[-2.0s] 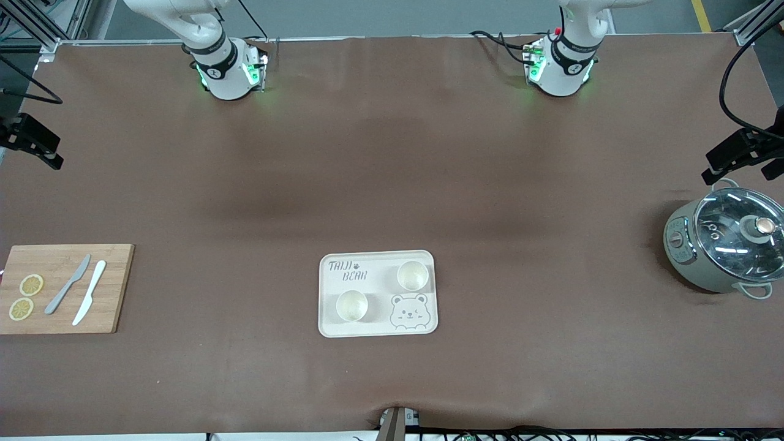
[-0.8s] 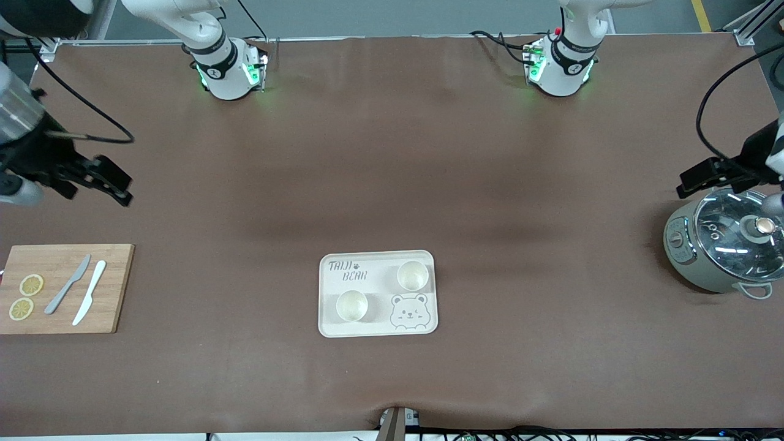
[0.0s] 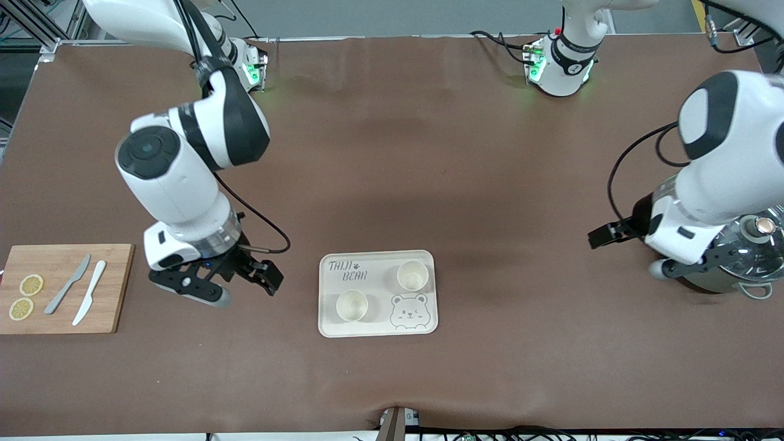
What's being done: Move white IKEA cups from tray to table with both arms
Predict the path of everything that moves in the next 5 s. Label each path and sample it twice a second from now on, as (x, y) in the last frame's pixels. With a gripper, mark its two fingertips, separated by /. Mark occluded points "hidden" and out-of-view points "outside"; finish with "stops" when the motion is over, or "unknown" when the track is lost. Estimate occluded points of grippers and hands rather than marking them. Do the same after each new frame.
white cup: (352, 306) (352, 306) (352, 306) (352, 306) (352, 306) (352, 306) (352, 306) (352, 306) (352, 306) (345, 306) (273, 309)
white cup: (413, 276) (413, 276) (413, 276) (413, 276) (413, 276) (413, 276) (412, 276) (416, 281) (436, 292) (458, 303) (512, 310)
robot's left gripper: (593, 244)/(634, 233) (523, 274)/(559, 257) (464, 286)/(496, 266) (428, 279)/(460, 262) (411, 275)/(441, 261) (406, 274)/(436, 260) (414, 273)/(423, 269) (417, 274)/(418, 273) (432, 286)/(432, 285) (468, 296)/(468, 295) (517, 302)/(518, 302)
robot's right gripper: (232, 278)/(272, 291) (262, 298)/(300, 308) (281, 298)/(318, 307) (297, 303)/(332, 310) (309, 301)/(343, 307) (316, 300)/(350, 306) (319, 300)/(352, 306) (328, 301)/(351, 305) (341, 303)/(343, 303) (338, 306)/(339, 306) (278, 309)/(279, 309)

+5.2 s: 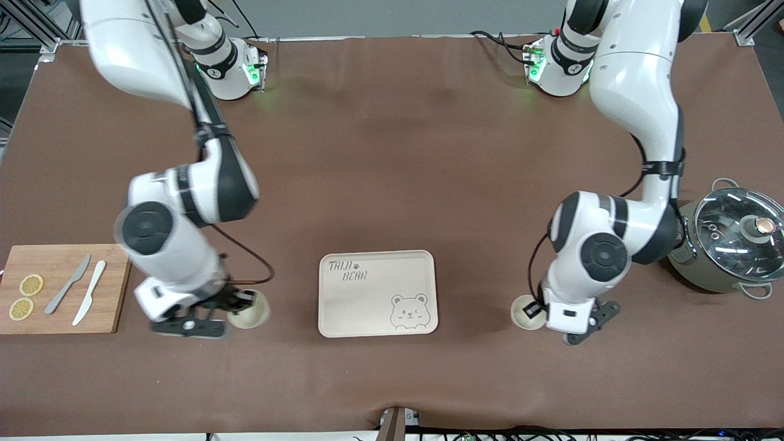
white cup: (250, 310) (194, 307) (166, 307) (174, 311) (182, 314) (186, 316) stops
white cup: (529, 312) (568, 316) (591, 315) (590, 312) (586, 310) stops
robot's left gripper: (536, 306)/(537, 305) (581, 312)/(582, 312) (607, 311)/(608, 310) (601, 308)/(602, 308) (597, 308)/(597, 307) (589, 311)/(606, 304) (592, 318)/(621, 306) (620, 317)/(654, 307) (640, 286)/(680, 279) (672, 249)/(717, 243) (692, 230)/(739, 224)
robot's right gripper: (236, 310)/(237, 310) (165, 311)/(166, 310) (148, 313)/(149, 313) (160, 315)/(161, 314) (168, 319)/(169, 318) (176, 321)/(177, 321) (164, 322)/(186, 317) (137, 295)/(171, 291) (102, 222)/(148, 222) (49, 134)/(100, 137) (36, 131)/(86, 135)

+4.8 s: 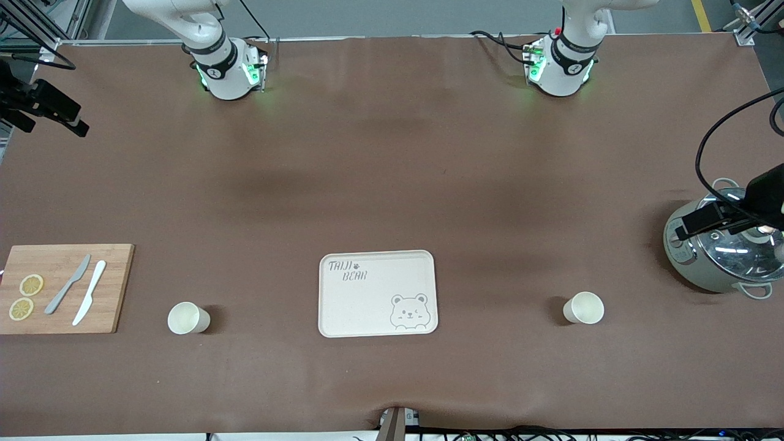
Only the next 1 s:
robot's left gripper: (680, 236)/(726, 230) (702, 216)/(751, 212) (704, 215)/(753, 211)
robot's right gripper: (36, 129)/(86, 133) (37, 132)/(86, 135) (21, 138)/(70, 143)

